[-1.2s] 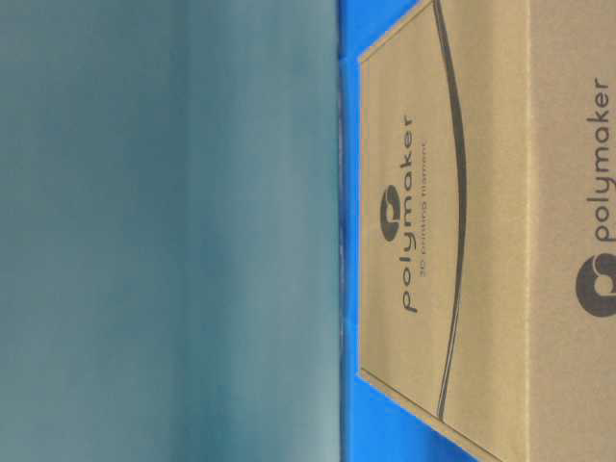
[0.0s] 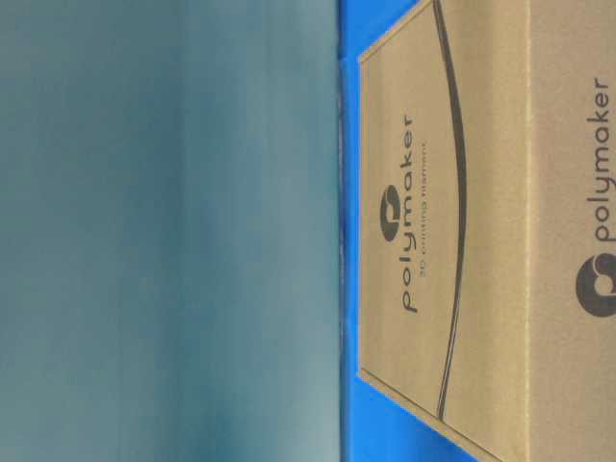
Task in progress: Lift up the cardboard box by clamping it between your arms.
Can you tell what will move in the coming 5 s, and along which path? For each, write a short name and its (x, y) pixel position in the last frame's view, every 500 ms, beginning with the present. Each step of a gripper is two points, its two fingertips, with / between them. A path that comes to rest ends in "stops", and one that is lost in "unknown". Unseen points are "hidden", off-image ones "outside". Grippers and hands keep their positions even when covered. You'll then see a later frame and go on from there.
brown Polymaker cardboard box: (495, 227) (495, 227) (495, 227) (495, 227) (495, 225) (493, 228) (459, 235) (384, 234) (220, 226) (5, 214) (18, 215)
left gripper: outside outside outside (482, 456)/(516, 460) (466, 430)/(501, 459) (456, 422)/(490, 456) (410, 426)/(437, 459) (312, 431)/(327, 460) outside outside outside
right gripper: outside outside outside outside outside (453, 24)/(485, 0) (417, 31)/(444, 0) (332, 33)/(350, 0) outside outside outside

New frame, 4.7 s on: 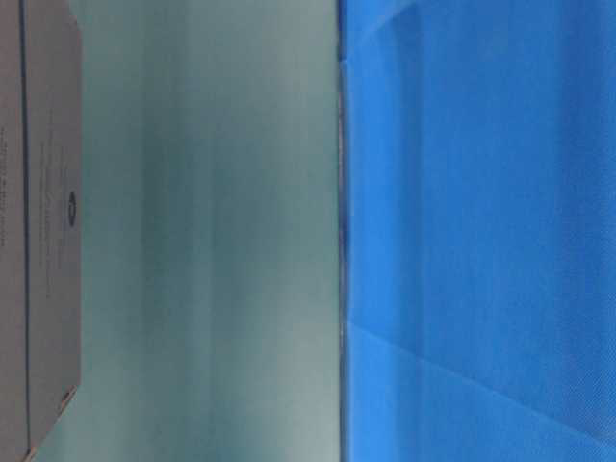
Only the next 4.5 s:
brown Polymaker cardboard box: (3, 214) (28, 215) (143, 219) (351, 222) (456, 224) (491, 227) stops
left gripper: outside outside outside (286, 425)/(303, 460) (392, 423)/(422, 457) (448, 416)/(479, 450) (457, 425)/(488, 459) (464, 454)/(500, 460) outside outside
right gripper: outside outside outside (292, 23)/(309, 0) (391, 30)/(418, 0) (445, 29)/(474, 0) (447, 12)/(478, 0) (450, 0)/(481, 0) outside outside

